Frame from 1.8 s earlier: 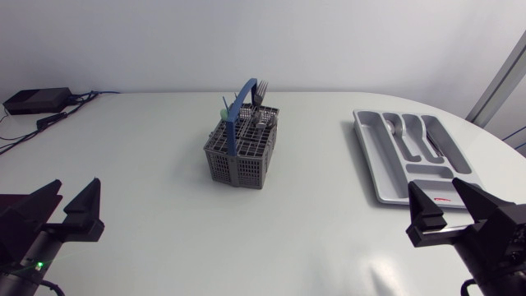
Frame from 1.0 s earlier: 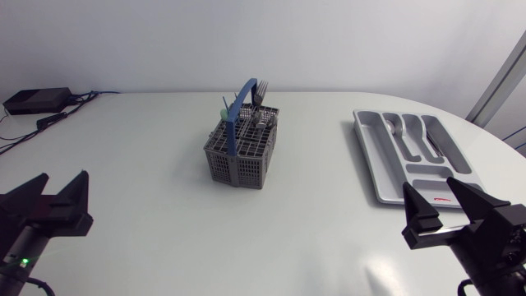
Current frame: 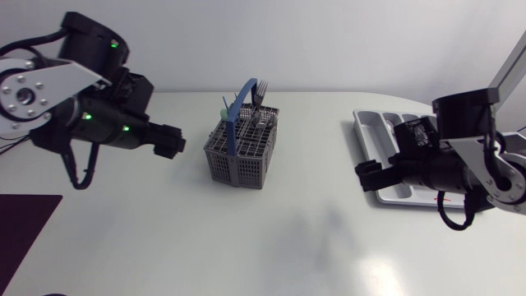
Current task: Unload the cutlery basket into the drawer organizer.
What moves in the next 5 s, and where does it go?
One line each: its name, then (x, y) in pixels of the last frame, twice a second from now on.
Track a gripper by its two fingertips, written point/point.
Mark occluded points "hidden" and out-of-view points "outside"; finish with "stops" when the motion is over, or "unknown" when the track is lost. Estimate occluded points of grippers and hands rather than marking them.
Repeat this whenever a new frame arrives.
gray cutlery basket with blue handle: (242, 143) (242, 143) (242, 143) (239, 162) (238, 178) (238, 178) (238, 177) (245, 173) (249, 169) stops
small white plastic spoon: (270, 126) (270, 126) (270, 126) (260, 151) (252, 172) stops
robot's left gripper: (155, 143)/(187, 154) (215, 129)/(241, 140) (230, 130)/(238, 132) (212, 161)/(219, 166) (187, 145)/(209, 163) (130, 182)/(143, 194) (176, 192)/(180, 196) (192, 173)/(196, 176) (204, 151)/(208, 153) (159, 134)/(176, 141) (184, 149)/(206, 156)
robot's right gripper: (353, 174)/(388, 165) (338, 180)/(367, 168) (327, 183)/(354, 166) (321, 161)/(347, 146) (315, 166)/(339, 151) (307, 155)/(324, 146) (291, 146)/(297, 144) (292, 159)/(298, 156) (298, 182)/(304, 179) (317, 166)/(336, 157) (323, 162)/(348, 151)

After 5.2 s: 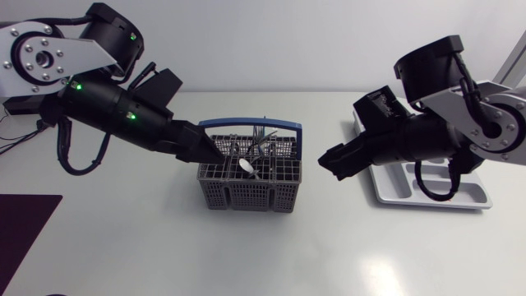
small white plastic spoon: (251, 171) (251, 171) (252, 171) (252, 171) (252, 169) (249, 160) (251, 146) (281, 153) (320, 189) (328, 209) (331, 216)
robot's left gripper: (204, 163)/(228, 171) (215, 177)/(246, 172) (236, 172)/(249, 167) (246, 172)/(251, 170) (250, 164)/(252, 163) (245, 150)/(247, 149) (236, 139)/(238, 138) (269, 133)/(271, 133) (325, 209)/(327, 211) (321, 217)/(323, 220) (323, 221)/(325, 223)
robot's right gripper: (317, 165)/(344, 152) (311, 175)/(340, 160) (314, 181)/(343, 166) (315, 186)/(344, 171) (315, 189)/(343, 174) (315, 189)/(343, 174) (314, 189)/(342, 174) (332, 190)/(358, 159) (339, 233)/(348, 186) (336, 243)/(338, 209) (329, 232)/(329, 214)

